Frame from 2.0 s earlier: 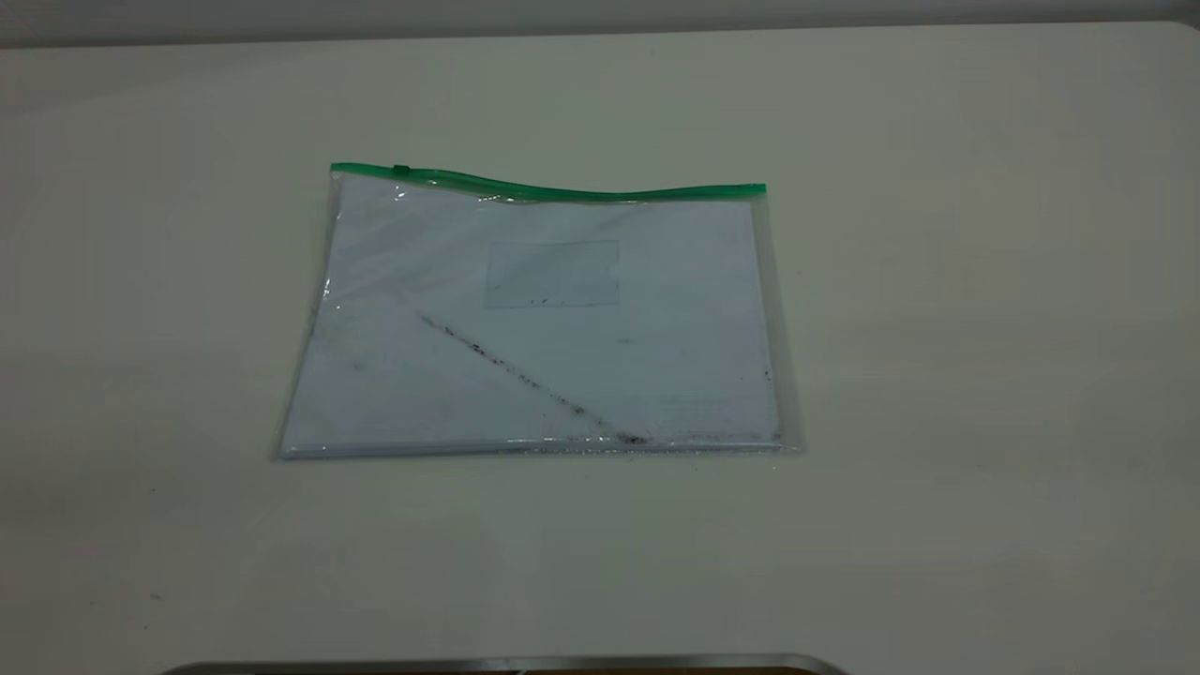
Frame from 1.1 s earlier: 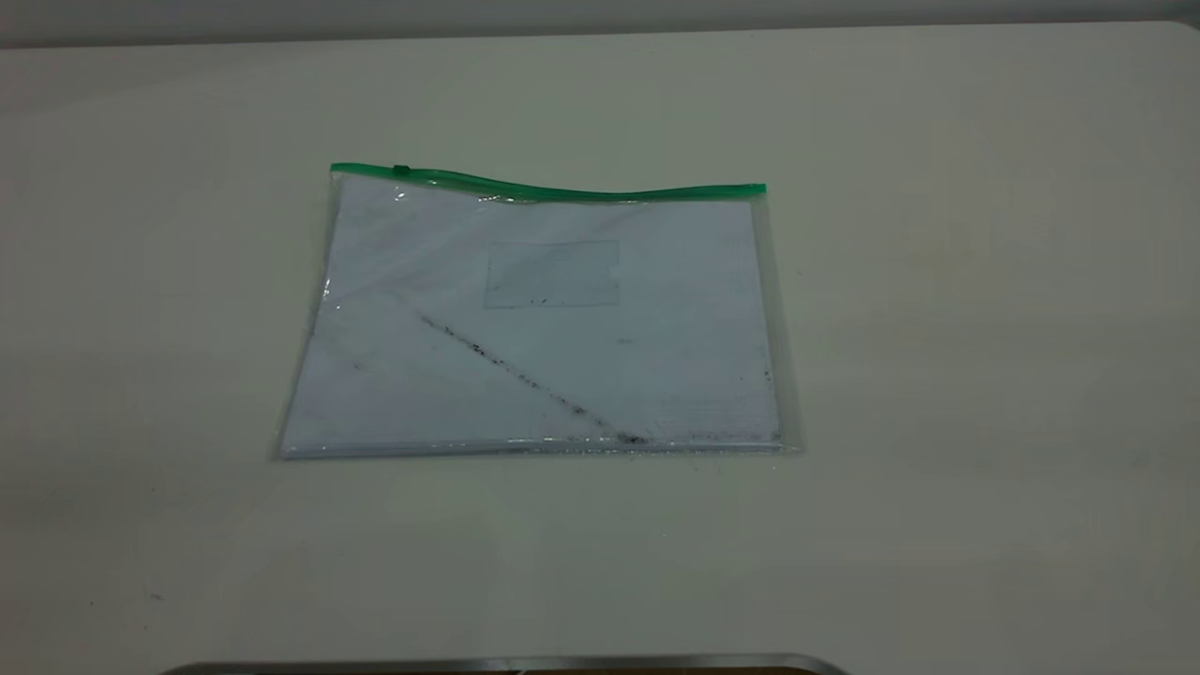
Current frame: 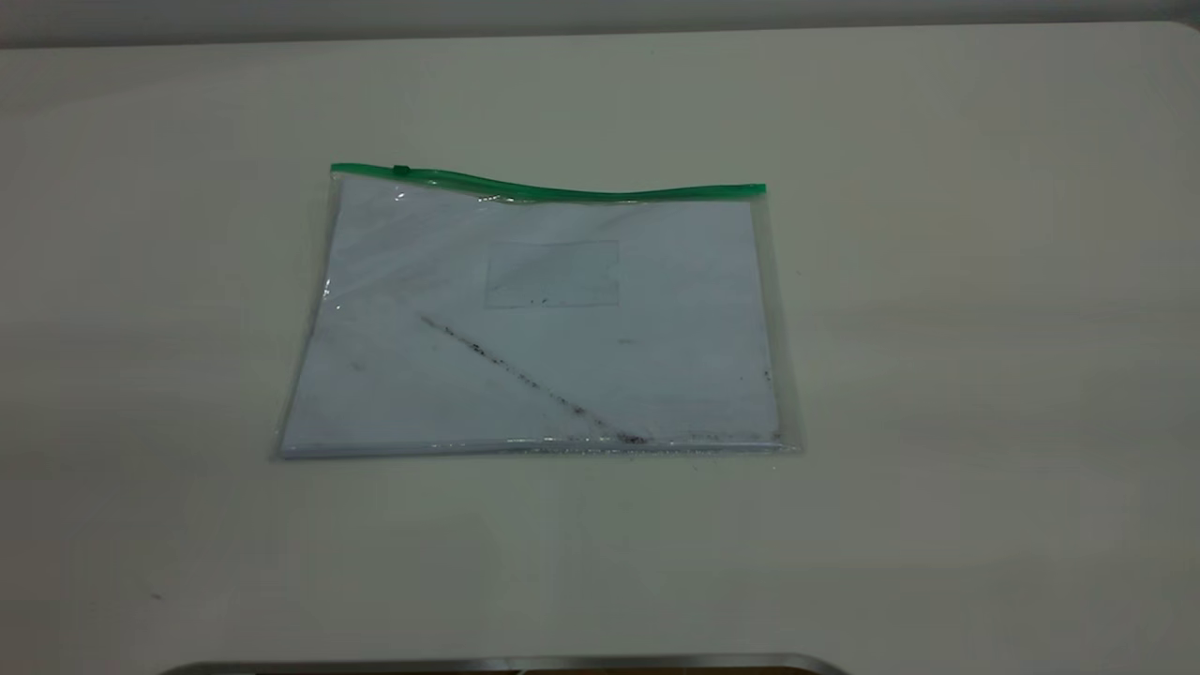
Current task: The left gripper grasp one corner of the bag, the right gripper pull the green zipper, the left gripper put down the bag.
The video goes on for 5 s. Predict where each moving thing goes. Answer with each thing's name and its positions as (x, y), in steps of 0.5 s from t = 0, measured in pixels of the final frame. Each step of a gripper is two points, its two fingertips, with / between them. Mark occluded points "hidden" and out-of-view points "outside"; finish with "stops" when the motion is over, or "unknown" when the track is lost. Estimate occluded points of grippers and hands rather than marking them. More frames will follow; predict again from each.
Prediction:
clear document bag with green zipper: (542, 315) (542, 315) (542, 315) (542, 315) (542, 315) (536, 310) (519, 297) (529, 238) (555, 203) (573, 252) (580, 274)
robot's left gripper: outside outside outside/(53, 45) (199, 87)/(250, 65) (309, 175)/(348, 152) (390, 223)/(429, 207) (397, 244)/(403, 243) (393, 74)/(394, 78) outside (475, 111)/(475, 115) (492, 101)/(492, 105)
robot's right gripper: outside outside (812, 15)/(874, 10) outside outside outside outside outside outside outside (486, 42)/(531, 27)

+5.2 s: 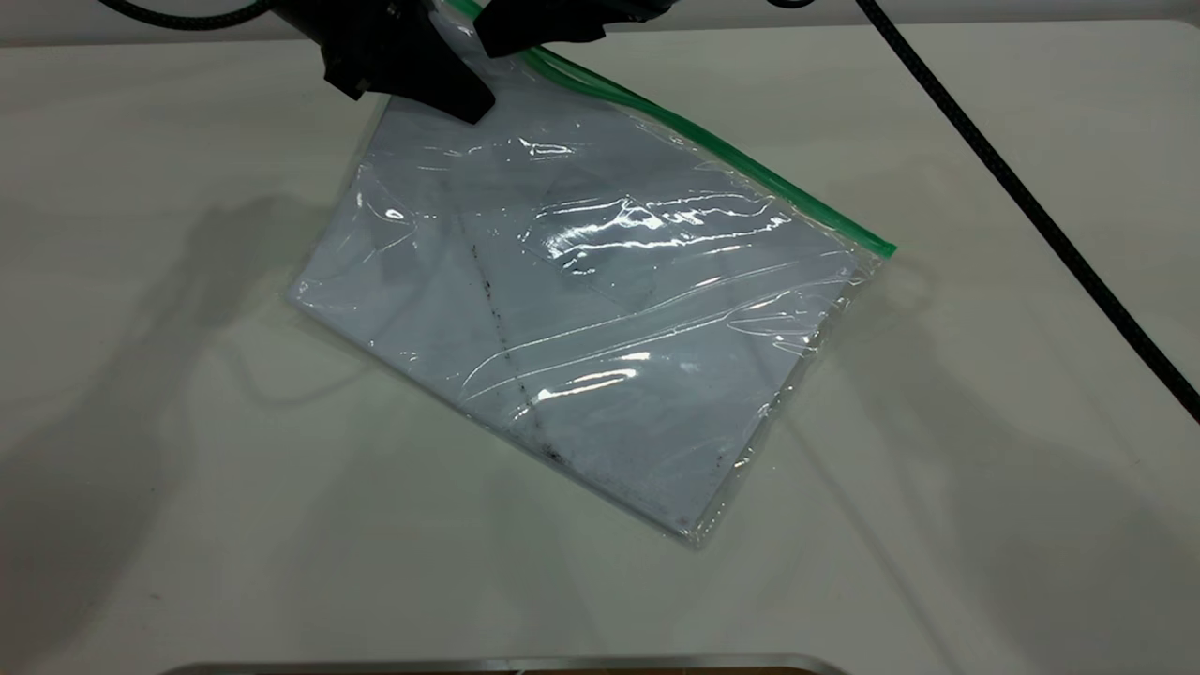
clear document bag with green zipper: (579, 274) (579, 274) (579, 274) (546, 252) (512, 230) (484, 207) (479, 171) (470, 145) (485, 166) (531, 233) (576, 300)
robot's left gripper: (492, 101)/(492, 105) (492, 101)/(492, 105) (492, 101)/(492, 105) (485, 100)/(485, 104) (459, 41)/(459, 44) (451, 15)/(451, 18) outside outside outside (473, 103)/(476, 103) (459, 15)/(492, 13)
robot's right gripper: (483, 35)/(528, 20) (485, 46)/(521, 38) (486, 32)/(505, 29) (495, 31)/(498, 30) (537, 20)/(540, 20) (584, 70)/(587, 69) (648, 87)/(652, 86) (724, 123)/(728, 121) (760, 146)/(766, 144) outside outside

